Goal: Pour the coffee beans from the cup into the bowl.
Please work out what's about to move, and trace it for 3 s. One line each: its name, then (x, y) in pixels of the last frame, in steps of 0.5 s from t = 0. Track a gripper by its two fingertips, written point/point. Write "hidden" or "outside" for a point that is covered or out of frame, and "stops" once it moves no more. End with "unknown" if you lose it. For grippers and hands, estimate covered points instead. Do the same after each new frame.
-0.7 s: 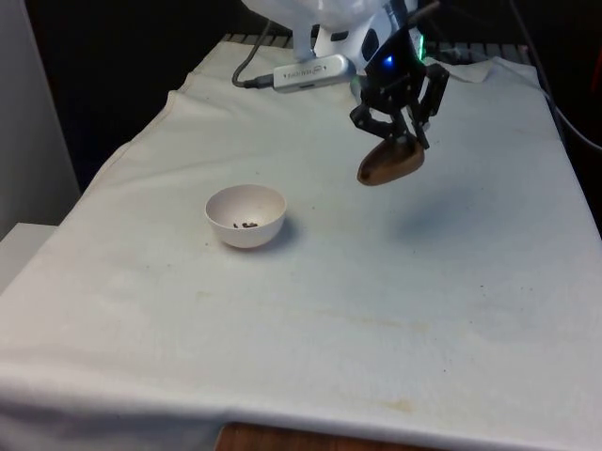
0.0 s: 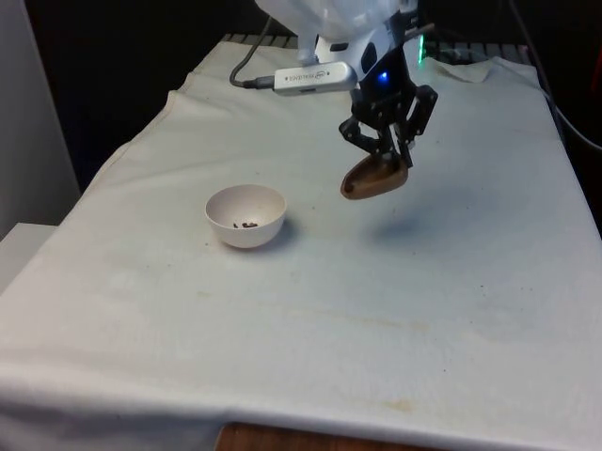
brown wooden cup: (374, 177) (366, 187) (363, 199) (381, 219) (397, 233) (404, 238) (404, 238)
black robot gripper: (393, 170)/(408, 166) (386, 181)/(400, 179) (384, 195)/(396, 193) (402, 215)/(414, 213) (414, 228)/(429, 224) (409, 228)/(445, 218) (402, 217)/(456, 201)

